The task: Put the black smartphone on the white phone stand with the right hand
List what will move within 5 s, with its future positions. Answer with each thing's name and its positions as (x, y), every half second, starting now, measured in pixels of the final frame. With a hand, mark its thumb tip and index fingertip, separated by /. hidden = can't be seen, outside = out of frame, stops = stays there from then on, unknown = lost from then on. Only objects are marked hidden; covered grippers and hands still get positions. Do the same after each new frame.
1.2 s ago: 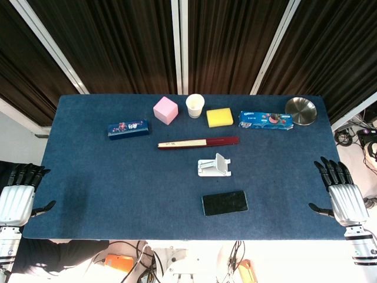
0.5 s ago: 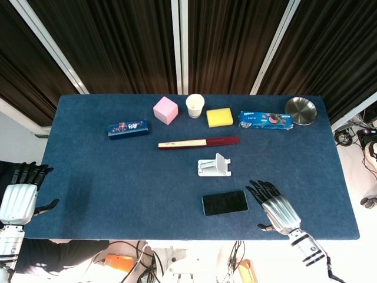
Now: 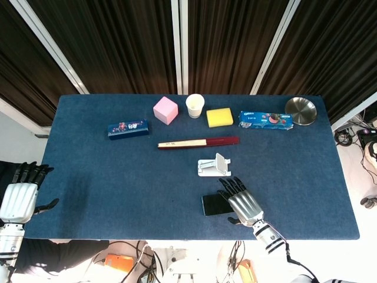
black smartphone: (224, 203) (224, 203) (224, 201) (224, 200) (223, 198) (227, 190) (229, 173) (226, 156) (224, 156) (221, 157) (219, 158)
right robot hand: (228, 218)/(218, 191) (221, 216)/(211, 191) (219, 214)/(210, 190) (218, 212)/(210, 188) (216, 210)/(208, 187) (221, 202)/(214, 177) (223, 185)/(218, 159) (220, 166)/(219, 140) (219, 165)/(219, 139) (217, 166)/(216, 141) (215, 168)/(213, 142)

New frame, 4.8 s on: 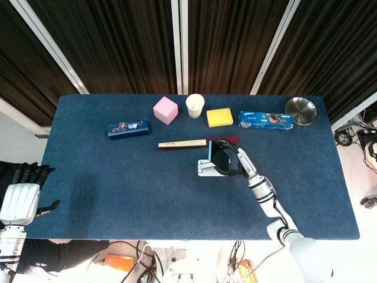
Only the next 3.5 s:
right robot hand: (215, 167)/(214, 142) (214, 168)/(213, 143) (213, 173)/(213, 146) (216, 170)/(214, 144) (216, 175)/(213, 145) (217, 175)/(216, 140) (251, 176)/(253, 136) (312, 200)/(327, 159)

